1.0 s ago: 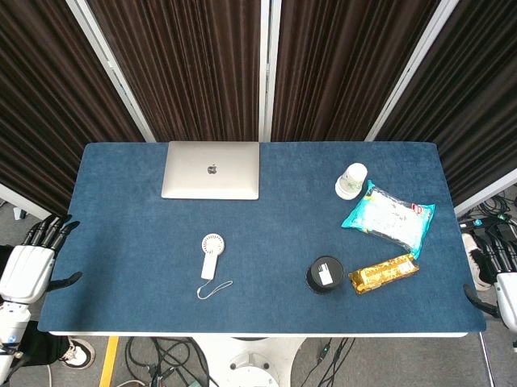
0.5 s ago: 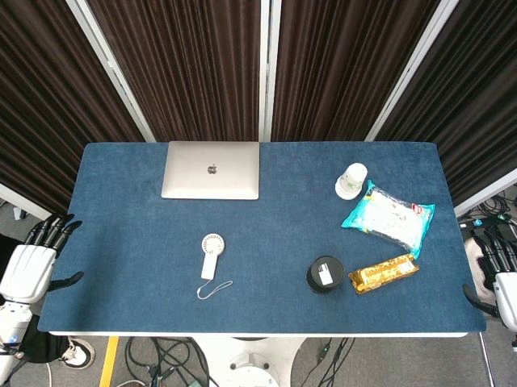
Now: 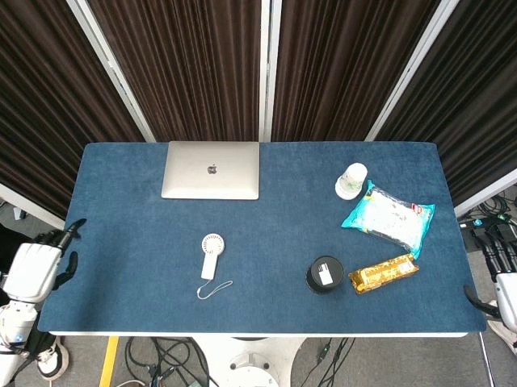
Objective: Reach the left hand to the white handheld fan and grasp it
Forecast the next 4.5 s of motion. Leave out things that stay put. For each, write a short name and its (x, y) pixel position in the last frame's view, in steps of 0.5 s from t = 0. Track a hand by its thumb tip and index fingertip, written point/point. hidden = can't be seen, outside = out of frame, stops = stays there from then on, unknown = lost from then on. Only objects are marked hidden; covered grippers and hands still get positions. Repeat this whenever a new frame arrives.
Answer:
left robot hand: (74, 252)/(85, 219) (122, 276)/(143, 249) (169, 288)/(192, 264) (187, 285)/(211, 261) (190, 282)/(213, 258) (188, 281)/(211, 257) (187, 281)/(210, 257) (189, 281)/(212, 258) (184, 272)/(206, 248) (176, 257)/(195, 234)

